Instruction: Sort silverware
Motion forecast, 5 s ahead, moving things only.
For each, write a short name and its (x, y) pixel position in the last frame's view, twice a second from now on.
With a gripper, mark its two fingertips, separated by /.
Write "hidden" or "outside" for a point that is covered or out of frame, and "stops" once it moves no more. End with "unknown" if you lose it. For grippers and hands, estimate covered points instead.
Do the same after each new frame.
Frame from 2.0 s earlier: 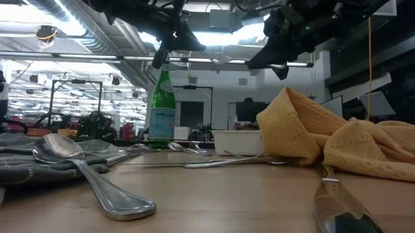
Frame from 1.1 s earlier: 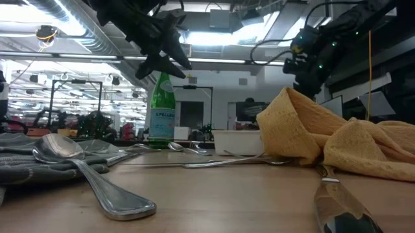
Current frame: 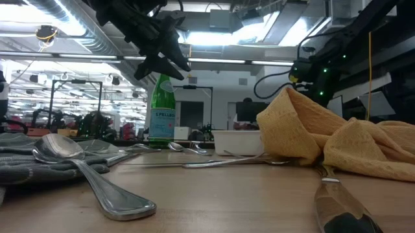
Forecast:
silver spoon: (188, 149) (188, 149) (188, 149) (188, 149) (188, 149) (188, 149) (188, 149) (188, 149) (179, 149) stops
robot's left gripper: (184, 79)/(189, 73) (184, 79)/(189, 73) (167, 92)/(173, 87) (170, 108)/(179, 102) (172, 138)/(181, 134) (183, 147)/(191, 142) (182, 152)/(190, 148) (180, 153)/(185, 150) (175, 155)/(175, 155) (175, 156)/(180, 153) (180, 155)/(186, 152)
robot's right gripper: (302, 137)/(302, 137) (309, 138)/(309, 136) (290, 124)/(293, 126) (250, 87)/(252, 90) (231, 64)/(233, 68) stops

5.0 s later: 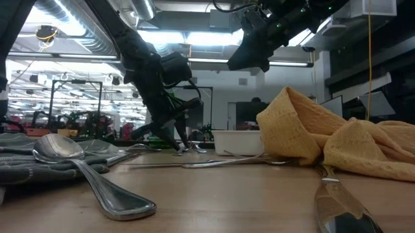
silver spoon: (181, 149) (180, 147) (180, 145) (194, 115) (226, 75) (228, 69) (228, 64) (233, 50) (235, 42) (236, 36) (244, 45)
robot's left gripper: (180, 155)/(186, 152) (179, 156)/(180, 155) (187, 143)/(187, 143) (200, 112)/(200, 112) (228, 73)/(228, 73) (233, 66)/(233, 66) (233, 63)/(233, 63) (237, 48)/(237, 48) (238, 43)/(238, 43) (240, 40)/(240, 40) (241, 40)/(241, 39)
robot's right gripper: (229, 62)/(231, 66) (229, 62)/(231, 66) (231, 65)/(234, 70) (233, 67)/(236, 73) (232, 63)/(235, 69) (226, 54)/(229, 61) (234, 39)/(236, 47) (242, 47)/(245, 54) (238, 37)/(240, 45) (235, 34)/(237, 41) (236, 38)/(236, 38)

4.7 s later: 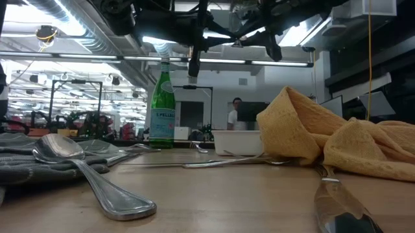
silver spoon: (236, 34) (249, 52) (263, 71) hidden hidden hidden hidden hidden hidden hidden hidden
robot's left gripper: (241, 39)/(241, 39) (241, 41)/(241, 38) (235, 62)/(238, 52) (231, 71)/(235, 62) (230, 74)/(234, 65) (228, 76)/(232, 68) (227, 79)/(231, 70) (212, 87)/(216, 78) (135, 128)/(140, 125) (129, 143)/(133, 142) (128, 148)/(132, 148)
robot's right gripper: (235, 35)/(237, 42) (236, 38)/(236, 39) (258, 71)/(258, 72) (282, 91)/(282, 91) (296, 110)/(296, 109) (297, 130)/(297, 129) (298, 133)/(296, 132) (298, 134)/(297, 132) (303, 134)/(302, 133) (299, 134)/(298, 132) (297, 133)/(296, 131)

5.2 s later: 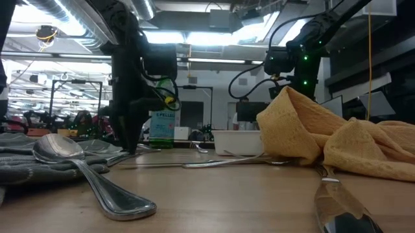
silver table knife: (132, 151) (130, 150) (144, 136) (157, 122) (195, 101) (238, 79) (276, 72) (300, 84) hidden hidden hidden
robot's left gripper: (127, 151)/(132, 152) (124, 156)/(126, 157) (127, 149)/(128, 150) (148, 127)/(149, 126) (215, 72)/(216, 71) (243, 61)/(244, 60) (285, 68)/(286, 67) (298, 97)/(299, 97) (300, 108)/(302, 109) (297, 115)/(301, 115) (287, 97)/(292, 95)
robot's right gripper: (297, 133)/(296, 131) (297, 133)/(296, 131) (298, 133)/(297, 131) (291, 115)/(291, 114) (286, 83)/(286, 83) (274, 53)/(278, 57) (295, 35)/(300, 39) (302, 22)/(307, 27) (302, 17)/(307, 23) (302, 11)/(307, 18) (318, 3)/(323, 11)

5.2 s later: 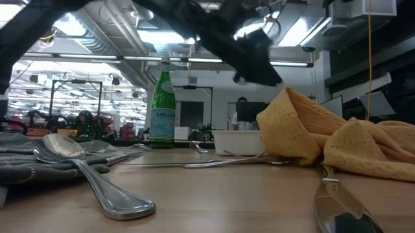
robot's left gripper: (275, 83)/(279, 81) (234, 71)/(235, 65) (220, 67)/(220, 60) (220, 66)/(220, 60) (221, 65)/(221, 59) (221, 65)/(221, 58) (207, 37)/(205, 30) (178, 12)/(175, 4) (147, 28)/(146, 21) (150, 38)/(149, 31) (156, 31)/(154, 23)
robot's right gripper: outside/(330, 1) (388, 12)/(400, 17) outside outside outside outside outside outside outside (408, 49)/(408, 49) (329, 83)/(329, 83)

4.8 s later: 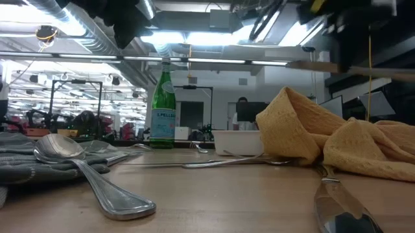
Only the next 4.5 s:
large silver spoon: (92, 175) (92, 175) (92, 175) (92, 175) (92, 175) (92, 175) (92, 175) (92, 175) (91, 176) (81, 180)
robot's left gripper: (153, 35)/(152, 27) (156, 30)/(155, 22) (155, 36)/(155, 28) (148, 45)/(149, 37) (139, 51)/(142, 42) (94, 55)/(93, 43) (83, 77)/(76, 64) (55, 106)/(46, 90) (51, 144)/(44, 134) (55, 157)/(49, 149)
robot's right gripper: (345, 70)/(345, 70) (316, 111)/(316, 111) (322, 142)/(322, 142) (312, 144)/(311, 143) (311, 142)/(310, 141) stops

